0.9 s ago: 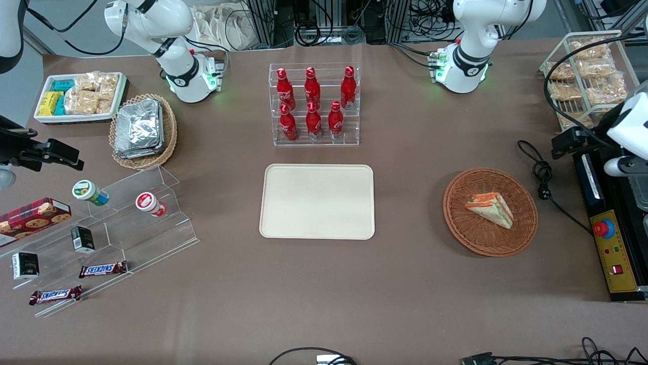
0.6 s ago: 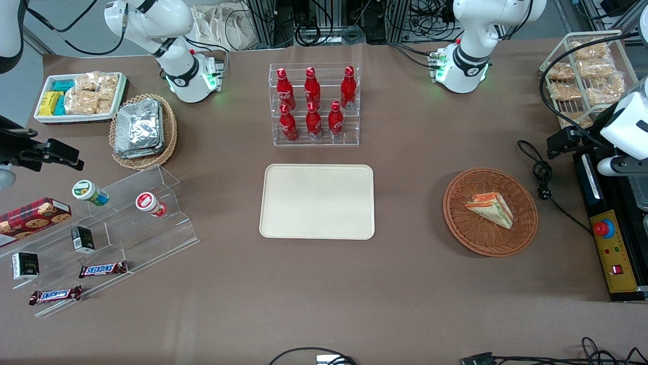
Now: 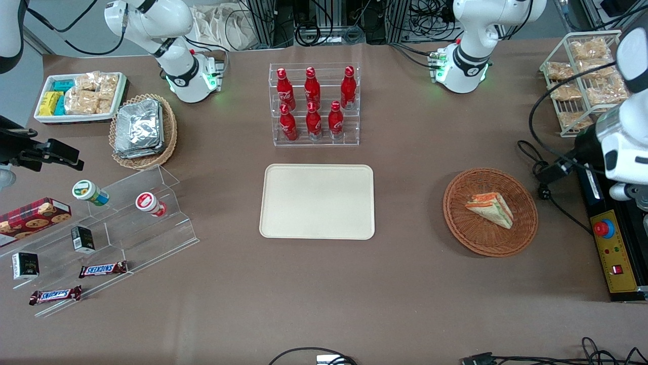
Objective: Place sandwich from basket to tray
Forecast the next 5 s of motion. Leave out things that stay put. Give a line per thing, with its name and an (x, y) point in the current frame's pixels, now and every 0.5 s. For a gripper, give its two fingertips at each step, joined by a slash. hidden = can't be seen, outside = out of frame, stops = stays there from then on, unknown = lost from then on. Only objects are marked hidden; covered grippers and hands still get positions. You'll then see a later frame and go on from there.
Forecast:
triangular sandwich: (491, 209) (491, 209) (491, 209) (491, 209) (491, 209) (490, 209) (473, 200) (409, 207) (362, 214) (356, 214) (355, 214)
gripper: (540, 177)/(569, 156) (516, 207)/(531, 180) (501, 217)/(509, 190) (494, 212)/(498, 185) (491, 210)/(494, 190) (491, 207)/(492, 198) (479, 194)/(482, 189) (414, 187)/(419, 184) (360, 198)/(365, 197) (353, 201)/(360, 200) (345, 209)/(371, 203)

